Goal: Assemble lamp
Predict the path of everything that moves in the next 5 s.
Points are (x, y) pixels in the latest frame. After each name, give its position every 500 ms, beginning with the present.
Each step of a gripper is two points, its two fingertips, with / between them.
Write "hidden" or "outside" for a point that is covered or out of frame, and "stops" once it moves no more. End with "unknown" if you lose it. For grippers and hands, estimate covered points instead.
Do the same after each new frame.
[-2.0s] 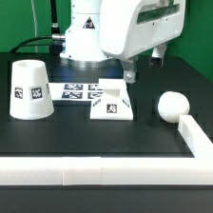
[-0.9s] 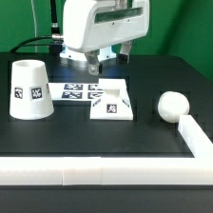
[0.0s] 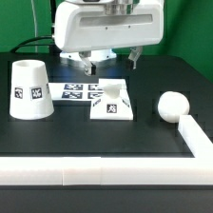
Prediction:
white lamp base: (112, 102) (112, 102) (112, 102) (112, 102) (111, 102) (112, 103) (131, 114) (155, 130) (167, 141) (168, 142) (168, 142)
gripper: (93, 74)/(126, 70) (94, 73)/(131, 72) (92, 79)/(127, 78) (93, 89)/(127, 88) (97, 90)/(123, 89) (97, 90)/(123, 89) (117, 102)/(145, 100) (144, 117)/(175, 114) (150, 128)/(183, 124) (151, 129)/(185, 125) (145, 128)/(189, 124)

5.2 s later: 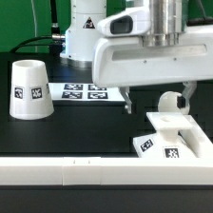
white lamp bulb: (173, 106) (173, 106) (173, 106) (173, 106) (173, 106) (173, 106) (173, 106) (171, 106) (168, 106) (167, 104) (165, 77)
gripper: (137, 112)/(179, 108) (141, 87)/(179, 84) (144, 89)/(181, 86) (145, 90)/(182, 88) (149, 86)/(186, 84) (149, 90)/(186, 88) (150, 95)/(186, 94) (153, 104)/(187, 103) (152, 110)/(183, 109) (152, 110)/(181, 109) (147, 84)/(177, 80)

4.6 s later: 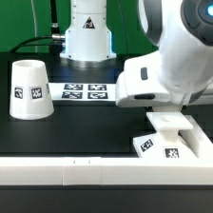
white lamp bulb: (167, 103) (165, 70) (164, 66) (163, 61) (165, 63) (170, 65) (177, 60) (182, 61) (178, 69) (174, 76) (171, 83)
gripper: (151, 108)/(180, 107) (148, 78)/(179, 74) (152, 87)/(184, 83) (145, 71)/(180, 65) (144, 75)/(181, 70) (153, 66)/(190, 63) (156, 65)/(193, 62) (164, 60)/(199, 59) (163, 65)/(196, 65) (163, 71)/(195, 71) (156, 81)/(188, 80)

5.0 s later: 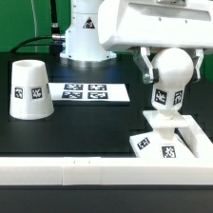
white lamp base: (164, 140) (165, 140) (165, 140) (165, 140) (165, 140) (165, 140) (165, 140) (165, 140) (167, 140) (169, 142) (171, 145)
white lamp bulb: (171, 83) (172, 85) (172, 87) (170, 87) (170, 87) (172, 87) (170, 87) (170, 87) (171, 87) (172, 87) (174, 88)
gripper: (156, 81)/(188, 80) (159, 83)/(190, 83) (155, 83)/(194, 83) (158, 59)/(197, 60) (156, 67)/(194, 66) (155, 71)/(192, 66) (151, 80)/(189, 74) (154, 81)/(186, 76) (152, 78)/(190, 77) (149, 77)/(189, 80) (161, 76)/(195, 82)

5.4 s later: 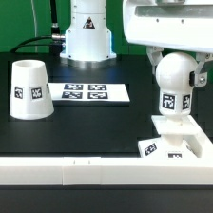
white lamp base: (171, 146) (171, 146) (171, 146) (171, 146) (171, 146) (171, 146) (171, 146) (171, 146) (171, 146) (169, 146) (166, 146)
white lamp bulb: (176, 88) (177, 89) (178, 89) (178, 89) (178, 89) (178, 89) (178, 89) (178, 89) (177, 89) (175, 90) (172, 90)
gripper: (164, 76)/(194, 83) (156, 76)/(201, 81) (154, 79)/(204, 78) (154, 81)/(200, 77) (164, 81)/(195, 75) (174, 84)/(187, 75) (181, 89)/(179, 78) (186, 92)/(172, 81) (185, 91)/(168, 82) (182, 91)/(167, 82) (165, 91)/(174, 82)

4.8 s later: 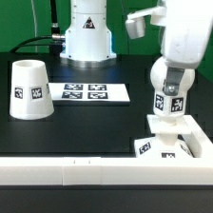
white lamp base: (166, 145) (166, 146) (166, 146) (170, 145) stops
white lamp bulb: (171, 90) (173, 91) (173, 91) (176, 92) (176, 93) (177, 94) (180, 94) (180, 94) (180, 94) (177, 94) (175, 94)
gripper: (169, 91)/(169, 81) (161, 90)/(179, 83) (157, 89)/(186, 84) (155, 87)/(195, 87) (156, 86)/(197, 91) (157, 85)/(203, 94) (160, 85)/(211, 85) (158, 89)/(202, 82) (161, 92)/(194, 80) (176, 92)/(183, 80) (187, 95)/(173, 82)

